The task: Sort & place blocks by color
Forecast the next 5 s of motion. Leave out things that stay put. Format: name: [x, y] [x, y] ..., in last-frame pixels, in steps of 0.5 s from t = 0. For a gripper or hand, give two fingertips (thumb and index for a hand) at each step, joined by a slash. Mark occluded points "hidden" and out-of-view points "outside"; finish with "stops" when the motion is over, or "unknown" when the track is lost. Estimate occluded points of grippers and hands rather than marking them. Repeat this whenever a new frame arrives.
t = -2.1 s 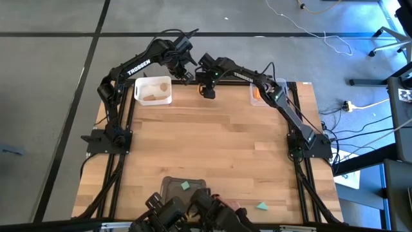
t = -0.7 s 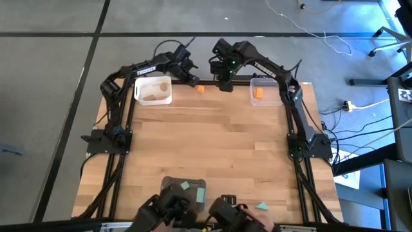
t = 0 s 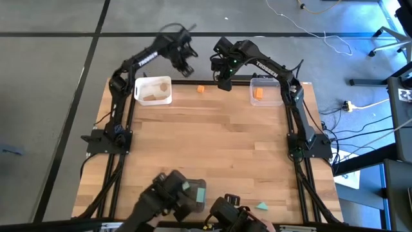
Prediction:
hand on the left: [164, 215]/[158, 210] outside outside [176, 220]/[171, 215] [182, 219]/[175, 214] [187, 221]/[181, 216] [185, 224]/[178, 219] [174, 220]/[168, 215] [182, 222]/[176, 217] outside outside
hand on the right: [248, 224]/[252, 216] [248, 225]/[252, 217] [248, 225]/[252, 217] [248, 225]/[252, 217] [249, 225]/[252, 217] [250, 225]/[254, 217] [252, 227]/[257, 219] [253, 227]/[257, 219] [255, 226]/[260, 218] [265, 224]/[270, 215] [274, 222]/[281, 212]
robot's left gripper: [186, 72]/[186, 72] [180, 75]/[180, 75] [193, 88]/[193, 88] [196, 86]/[196, 86] [200, 86]/[200, 86] [208, 79]/[208, 79] [201, 85]/[201, 85] [187, 82]/[187, 82] [203, 78]/[203, 78] [218, 79]/[218, 79] [220, 75]/[220, 75]
robot's right gripper: [219, 84]/[220, 77] [218, 83]/[219, 77] [218, 83]/[219, 77] [218, 83]/[219, 77] [218, 83]/[219, 77] [220, 85]/[221, 79] [222, 86]/[224, 80] [222, 86]/[224, 80] [225, 87]/[226, 81] [232, 84]/[233, 79] [236, 82]/[238, 76]

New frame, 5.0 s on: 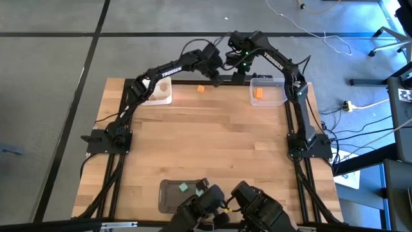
grey tray: [182, 197] [179, 193] [178, 193] [177, 191] [176, 188] [176, 186] [174, 183] stops
teal cube: [183, 187] [179, 184] [178, 184] [178, 182] [177, 180] [176, 179] [174, 176] stops
teal rectangular block: [200, 195] [196, 190] [195, 189] [194, 188] [194, 186] [194, 183] [191, 179] stops
hand on the right: [274, 222]/[281, 212] [274, 222]/[281, 212] [274, 222]/[281, 212] [274, 222]/[281, 212] [274, 222]/[281, 212] [274, 222]/[281, 212] [274, 222]/[281, 212] [274, 222]/[281, 212] [274, 222]/[281, 212] [272, 223]/[279, 213] [266, 224]/[272, 215]
robot's left gripper: [220, 75]/[220, 75] [203, 82]/[203, 82] [201, 85]/[201, 85] [200, 89]/[200, 89] [194, 87]/[194, 87] [196, 87]/[196, 87] [192, 83]/[192, 83] [197, 87]/[197, 87] [197, 87]/[197, 87] [204, 88]/[204, 88] [206, 90]/[206, 90]

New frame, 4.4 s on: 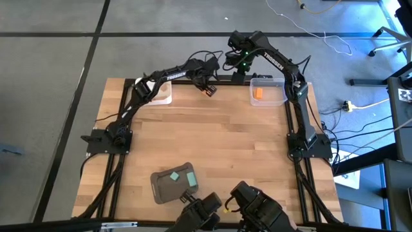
hand on the right: [274, 222]/[281, 212] [267, 224]/[273, 215] [260, 226]/[266, 217] [248, 226]/[253, 218] [226, 224]/[229, 215] [223, 224]/[227, 215] outside outside outside outside outside
robot's left gripper: [203, 88]/[203, 88] [206, 90]/[206, 90] [200, 81]/[200, 81] [184, 67]/[184, 67] [158, 55]/[158, 55] [146, 51]/[146, 51] stops
robot's right gripper: [236, 81]/[237, 76] [236, 81]/[237, 76] [232, 83]/[234, 77] [221, 86]/[222, 80] [205, 92]/[206, 85] [206, 94]/[208, 88] [208, 95]/[211, 90] [207, 95]/[209, 90] [210, 97]/[212, 92] stops

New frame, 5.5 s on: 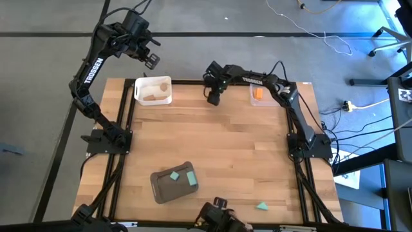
hand on the right: [229, 222]/[230, 212] [228, 221]/[229, 211] [229, 222]/[230, 212] [230, 226]/[233, 217] [233, 229]/[237, 221] [238, 230]/[243, 224] [243, 231]/[250, 225] [257, 230]/[264, 224] outside outside outside
robot's right gripper: [209, 98]/[211, 93] [210, 99]/[211, 93] [210, 101]/[211, 96] [216, 109]/[218, 104] [216, 108]/[218, 104] [218, 104]/[220, 101] [230, 106]/[231, 102] [239, 102]/[241, 98] [261, 95]/[264, 91] [269, 103]/[272, 99] [268, 103]/[272, 98]

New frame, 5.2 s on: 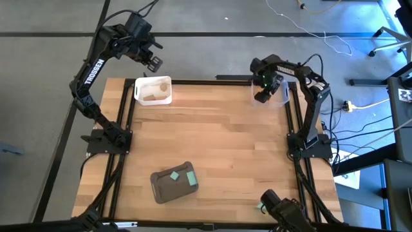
robot's left gripper: [150, 57]/[150, 57] [156, 62]/[156, 62] [158, 67]/[158, 67] [160, 71]/[160, 71] [160, 71]/[160, 71] [160, 71]/[160, 71] [160, 71]/[160, 71] [163, 75]/[163, 75] [163, 75]/[163, 75] [172, 88]/[172, 88] [173, 92]/[173, 92]
robot's right gripper: [269, 100]/[273, 95] [269, 80]/[274, 75] [279, 108]/[281, 100] [282, 144]/[282, 138] [275, 178]/[273, 170] [265, 206]/[261, 198] [262, 210]/[259, 201] [261, 210]/[258, 201] [262, 208]/[259, 200] [259, 204]/[258, 199] [251, 191]/[251, 185]

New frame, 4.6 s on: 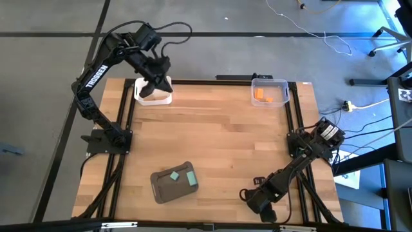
teal triangular block: hidden hidden hidden [196, 147] [185, 163] [186, 169] [189, 168] hidden hidden [211, 171] [211, 171]
grey tray: [174, 182] [174, 182] [174, 182] [174, 182] [174, 182] [176, 182] [183, 180] [196, 175] [207, 171] stops
teal cube: [174, 176] [174, 176] [174, 176] [174, 176] [174, 176] [176, 175] [178, 173] hidden hidden [205, 162] [205, 162]
teal rectangular block: [191, 179] [191, 179] [191, 179] [191, 179] [191, 179] [193, 178] [196, 177] hidden hidden [223, 173] [223, 173]
robot's right gripper: [259, 204]/[258, 199] [248, 184]/[248, 179] [226, 158]/[225, 153] [196, 150]/[195, 145] [184, 170]/[180, 166] [184, 174]/[180, 170] [193, 172]/[190, 168] [216, 168]/[214, 164] [215, 174]/[211, 168] [208, 167]/[203, 158] [214, 159]/[211, 149]

